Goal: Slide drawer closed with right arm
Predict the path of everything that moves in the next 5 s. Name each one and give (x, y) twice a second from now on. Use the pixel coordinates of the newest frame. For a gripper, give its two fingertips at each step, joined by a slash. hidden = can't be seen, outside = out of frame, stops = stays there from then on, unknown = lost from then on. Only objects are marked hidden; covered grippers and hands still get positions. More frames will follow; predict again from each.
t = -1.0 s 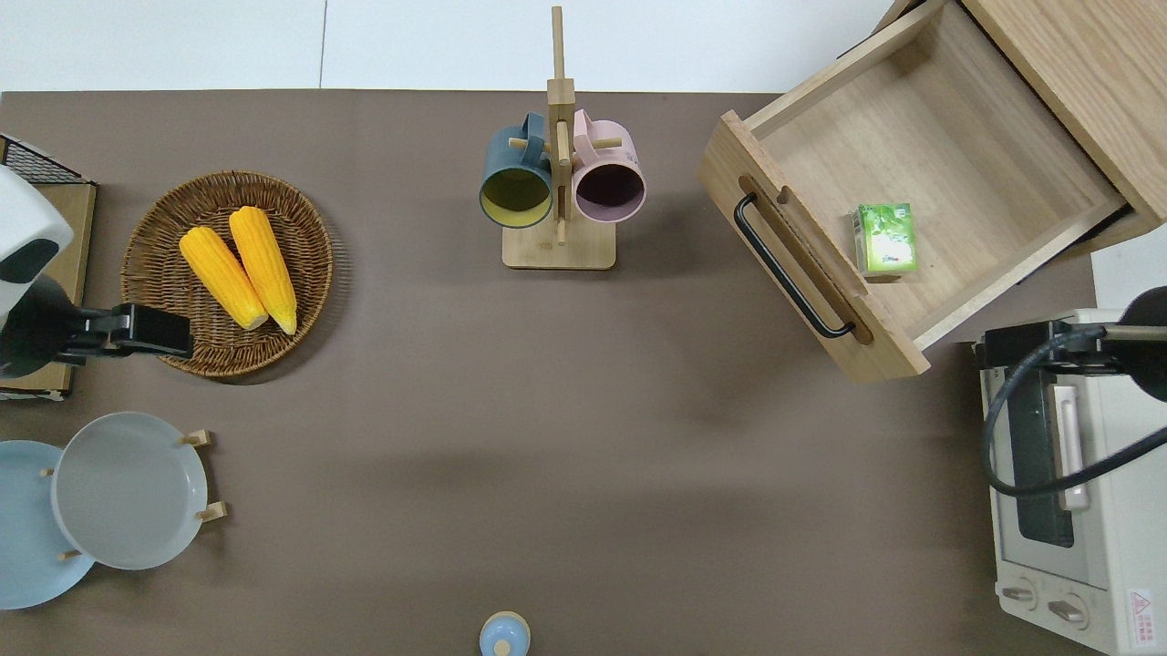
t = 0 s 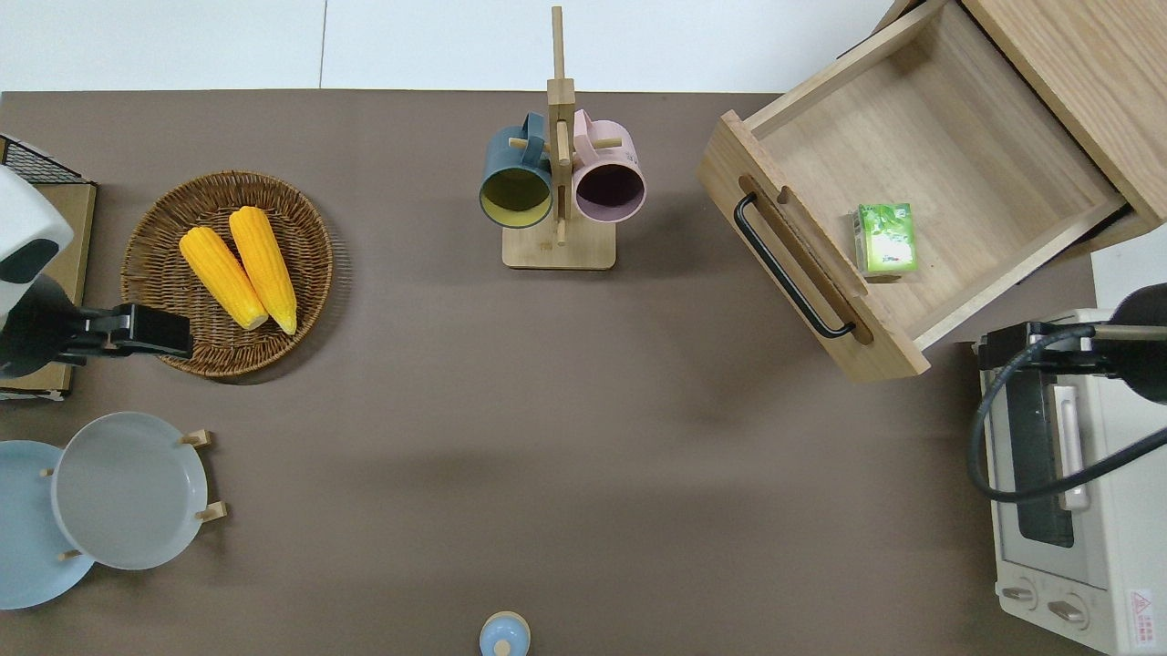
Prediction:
wooden drawer with black handle: (915, 190) (915, 190) (915, 190) (915, 190) (915, 190) (915, 190) (918, 188) (933, 178) (977, 148) (1012, 124) (1046, 101)
small green box: (886, 239) (886, 239) (886, 239) (886, 239) hidden hidden hidden hidden (950, 195) (979, 175) (1013, 152)
robot's right gripper: (1055, 364)/(990, 359) (1011, 363)/(1010, 363) (978, 368)/(977, 367) (905, 362)/(904, 361) (842, 342)/(841, 341) (779, 329)/(778, 328) (760, 305)/(759, 304) (785, 294)/(784, 294) (843, 271)/(843, 271) (898, 250)/(897, 249) (955, 228)/(955, 227)

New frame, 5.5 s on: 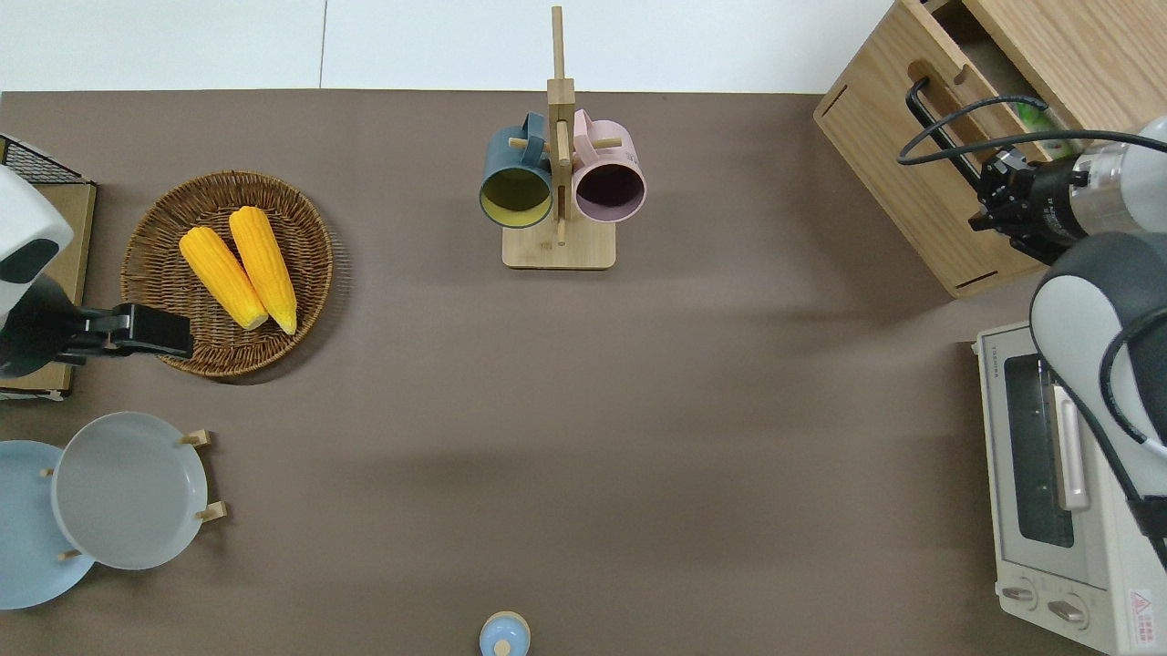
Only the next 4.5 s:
wooden drawer with black handle: (1078, 80) (1095, 68) stops
robot's right gripper: (982, 221)/(982, 220) (1015, 212)/(1015, 211) (1027, 212)/(1026, 211) (1039, 206)/(1038, 205) (1020, 239)/(1014, 236) (1084, 283)/(1003, 267) (1116, 302)/(1012, 307) (1097, 332)/(998, 335) (1096, 337)/(1001, 337) (1087, 338)/(992, 339)

